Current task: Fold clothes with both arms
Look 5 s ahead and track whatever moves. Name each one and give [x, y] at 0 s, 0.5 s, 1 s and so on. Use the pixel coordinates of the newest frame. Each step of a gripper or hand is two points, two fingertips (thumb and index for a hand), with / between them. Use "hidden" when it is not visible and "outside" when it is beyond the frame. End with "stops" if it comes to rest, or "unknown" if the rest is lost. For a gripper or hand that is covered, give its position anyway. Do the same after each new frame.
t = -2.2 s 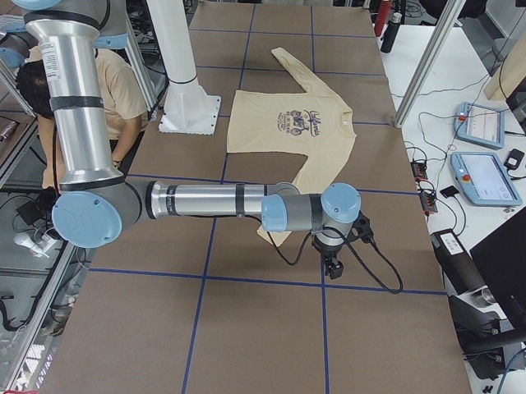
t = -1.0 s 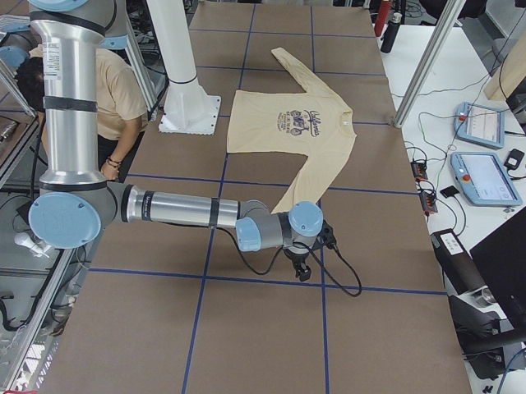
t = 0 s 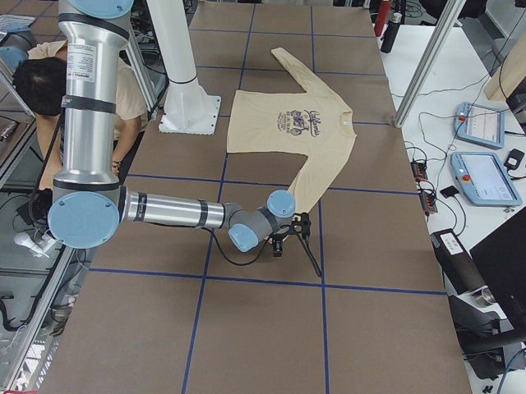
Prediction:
pale yellow long-sleeved shirt: [298, 134] [298, 134] [298, 134] [298, 133] [297, 128] [296, 124] [295, 121] stops
hand on the left: [54, 190]/[48, 195] [54, 190]/[48, 195] [54, 190]/[49, 195] [55, 190]/[50, 195] [60, 190]/[54, 196] [66, 190]/[59, 196] [67, 190]/[60, 196] [67, 190]/[59, 196] [67, 190]/[59, 195] [65, 190]/[56, 196] [59, 190]/[50, 196]
hand on the right: [108, 171]/[112, 176] outside outside outside outside [63, 117]/[58, 123] [64, 118]/[58, 123] [65, 118]/[60, 124] [67, 121]/[62, 126] [77, 134]/[73, 139] [84, 140]/[80, 146]
robot's left gripper: outside outside outside outside outside outside outside [298, 11]/[293, 15] [290, 30]/[288, 35] [286, 40]/[283, 44] [283, 45]/[282, 47]
robot's right gripper: [276, 231]/[276, 252] [276, 238]/[276, 249] [275, 238]/[275, 241] [279, 224]/[279, 225] [297, 170]/[297, 170] [320, 107]/[320, 108] [323, 76]/[323, 77] [323, 67]/[322, 71] [328, 54]/[323, 69] [333, 66]/[327, 82] [333, 71]/[328, 88]

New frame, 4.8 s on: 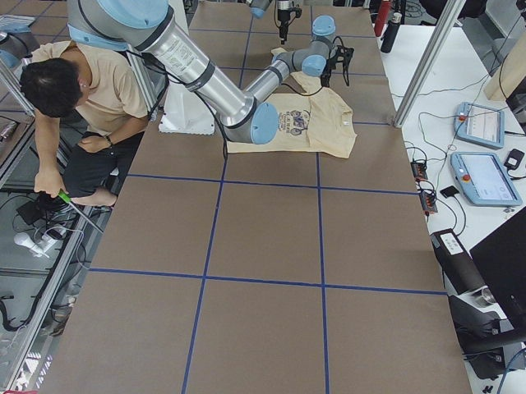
green-handled reacher tool: [85, 214] [78, 215] [72, 216] [77, 248] [82, 242] [88, 232] [93, 224] [95, 226] [92, 235] stops
hand on the left: [63, 190]/[54, 197] [54, 189]/[44, 195] [46, 187]/[36, 194] [85, 191]/[79, 199] [91, 185]/[85, 193] [95, 178]/[88, 185] [98, 173]/[91, 179] [99, 174]/[92, 180] [98, 174]/[94, 181] stops
hand on the right: [82, 141]/[78, 146] [86, 140]/[82, 145] [91, 138]/[87, 145] [102, 152]/[99, 159] [100, 159]/[100, 169] [96, 165]/[99, 179] [93, 171]/[99, 187] [99, 171]/[100, 186] outside outside outside
robot's left gripper: [285, 42]/[283, 45] [282, 46]/[281, 48] [282, 48]/[280, 50] [282, 48]/[280, 50] [281, 50]/[281, 50] [282, 49]/[282, 49] [308, 61]/[308, 61] [333, 82]/[333, 82] [334, 109]/[334, 109] [330, 122]/[330, 122] [331, 119]/[336, 120]
robot's right gripper: [333, 70]/[327, 87] [333, 72]/[328, 89] [333, 74]/[327, 90] [333, 75]/[327, 91] [332, 76]/[326, 92] [330, 94]/[324, 112] [336, 137]/[331, 158] [333, 179]/[331, 202] [330, 192]/[329, 216] [331, 194]/[330, 217] [332, 186]/[330, 209]

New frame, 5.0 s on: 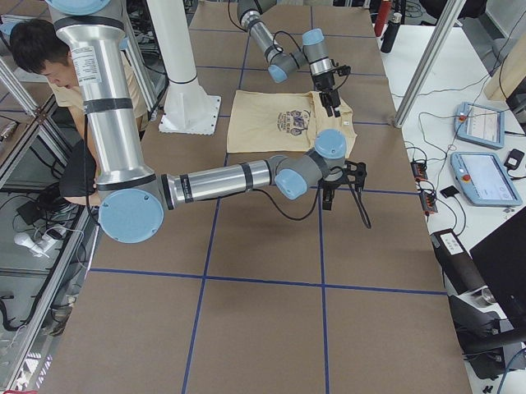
green-handled reacher tool: [94, 238] [91, 243] [88, 248] [90, 245] [92, 243] [91, 243] [90, 244] [90, 244] [91, 243] [91, 240] [92, 237]
hand on the left: [102, 176]/[98, 182] [104, 179]/[103, 188] [105, 182]/[108, 193] [106, 181]/[108, 191] [107, 179]/[109, 188] [107, 179]/[109, 188] [107, 178]/[108, 188] [107, 178]/[108, 188] [107, 179]/[107, 187] [106, 179]/[105, 187] [103, 179]/[101, 188]
robot's left gripper: [331, 118]/[337, 119] [327, 98]/[331, 100] [323, 68]/[324, 71] [319, 58]/[318, 62] [317, 57]/[316, 61] [317, 58]/[316, 61] [317, 58]/[316, 61] [317, 58]/[316, 61] [306, 64]/[308, 67] [268, 74]/[271, 77] [247, 85]/[249, 89]
robot's right gripper: [332, 184]/[328, 207] [312, 148]/[304, 168] [274, 130]/[263, 145] [246, 132]/[234, 145] [238, 141]/[226, 152] [237, 143]/[227, 153] [236, 148]/[228, 154] [232, 150]/[232, 151] [230, 147]/[230, 147] stops

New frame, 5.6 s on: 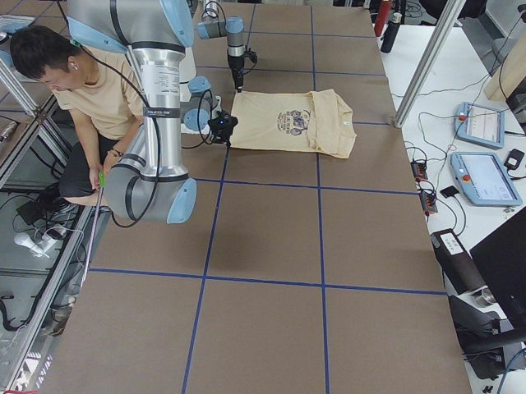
pale yellow long-sleeved shirt: [293, 122] [292, 121] [291, 120] [291, 119] [298, 122] [307, 122] [316, 122] stops
green-handled reacher tool: [92, 232] [100, 217] [107, 201] [113, 189] [112, 187] [113, 186] [113, 185] [113, 187] [114, 186] stops
hand on the left: [100, 180]/[97, 189] [104, 179]/[101, 188] [107, 179]/[105, 186] [110, 179]/[108, 188] [112, 185]/[109, 198] [113, 185]/[110, 198] [114, 185]/[110, 197] [108, 185]/[102, 193] [99, 161]/[90, 168] [90, 137]/[79, 142] [81, 112]/[67, 116]
hand on the right: [104, 167]/[107, 178] [107, 156]/[109, 168] [110, 146]/[112, 159] [112, 138]/[114, 151] [115, 140]/[118, 153] [116, 140]/[118, 154] [116, 142]/[118, 156] [117, 144]/[119, 159] [118, 146]/[120, 161] stops
robot's left gripper: [238, 90]/[240, 93] [238, 91]/[239, 93] [238, 90]/[238, 90] [233, 75]/[233, 75] [260, 68]/[260, 68] [300, 73]/[300, 73] [317, 71]/[317, 71] [329, 80]/[329, 80] [335, 86]/[335, 86] stops
robot's right gripper: [229, 145]/[229, 146] [229, 145]/[229, 146] [229, 144]/[229, 144] [229, 136]/[229, 136] [253, 128]/[253, 129] [295, 128]/[295, 128] [327, 135]/[327, 135] [344, 144]/[343, 144] [344, 150]/[344, 150] [344, 152]/[344, 152] [348, 144]/[345, 150]

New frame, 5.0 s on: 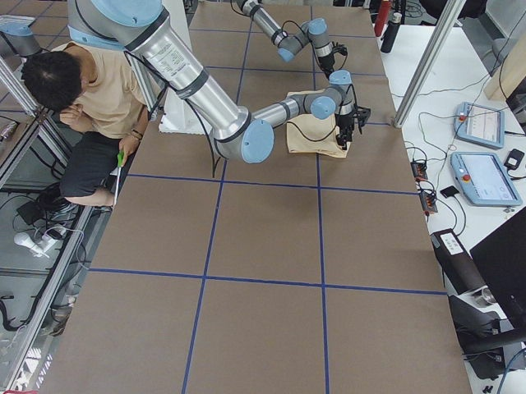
pale yellow long-sleeved shirt: [318, 124] [318, 124] [318, 124] [317, 124] [310, 126] [304, 128] [290, 131] [273, 134] [259, 136] stops
green-handled reacher tool: [117, 184] [117, 184] [117, 184] [114, 187] [102, 202] [89, 217] [86, 218] [88, 212] [90, 208] stops
hand on the left: [81, 110]/[66, 114] [83, 111]/[67, 116] [85, 115]/[70, 117] [89, 124]/[78, 125] [96, 146]/[88, 151] [103, 168]/[98, 177] [105, 175]/[101, 185] stops
hand on the right: [120, 149]/[122, 164] [120, 149]/[122, 164] [120, 149]/[122, 164] [117, 149]/[121, 163] [112, 146]/[115, 158] [107, 144]/[109, 153] [106, 143]/[109, 153] [107, 144]/[111, 156] [109, 145]/[114, 158] stops
robot's left gripper: [333, 87]/[336, 89] [330, 78]/[333, 80] [329, 75]/[332, 76] [328, 74]/[330, 76] [327, 74]/[330, 76] [327, 73]/[330, 75] [320, 72]/[323, 73] [302, 75]/[305, 75] [274, 93]/[279, 95] [262, 102]/[266, 105] [265, 101]/[269, 104]
robot's right gripper: [349, 142]/[345, 150] [333, 133]/[323, 147] [305, 139]/[292, 153] [298, 145]/[287, 155] [294, 148]/[292, 150] [278, 141]/[277, 141] [225, 133]/[224, 134] [198, 132]/[193, 136] [253, 120]/[240, 132] [281, 121]/[269, 134] [282, 122]/[270, 135]

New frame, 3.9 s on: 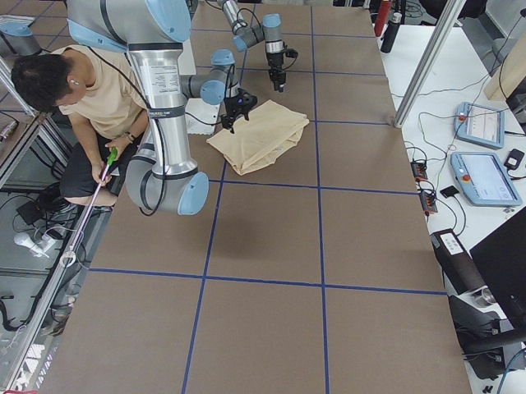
pale yellow long-sleeved shirt: [259, 136] [259, 136] [259, 136] [261, 136] [262, 136] [272, 130] [290, 118] stops
green-handled reacher tool: [90, 208] [90, 207] [89, 207] [89, 207] [89, 207] [88, 209] [87, 213] [91, 209] [97, 203] [100, 199] [100, 199]
hand on the left: [105, 175]/[102, 184] [107, 174]/[104, 183] [108, 174]/[105, 183] [108, 174]/[104, 183] [107, 174]/[104, 183] [107, 176]/[103, 186] [107, 181]/[102, 190] [108, 184]/[102, 194] [109, 187]/[102, 197] stops
hand on the right: [108, 145]/[113, 158] [110, 145]/[115, 158] [111, 145]/[117, 158] [111, 145]/[116, 158] [110, 145]/[115, 158] [109, 148]/[115, 160] [109, 153]/[114, 164] [112, 149]/[117, 161] [116, 145]/[121, 156] [120, 141]/[124, 154] [121, 142]/[125, 154]
robot's left gripper: [278, 90]/[283, 92] [262, 102]/[266, 104] [264, 102]/[268, 104] [267, 102]/[270, 104] [271, 103]/[271, 103] [304, 97]/[304, 97] [334, 89]/[336, 90] [330, 77]/[332, 78] stops
robot's right gripper: [243, 122]/[230, 134] [280, 120]/[268, 133] [282, 122]/[270, 135] [282, 122]/[270, 135] [282, 123]/[270, 136] [282, 124]/[270, 137] [277, 120]/[265, 133] [263, 114]/[249, 125] [262, 116]/[247, 126] [260, 119]/[245, 129] [256, 122]/[242, 131]

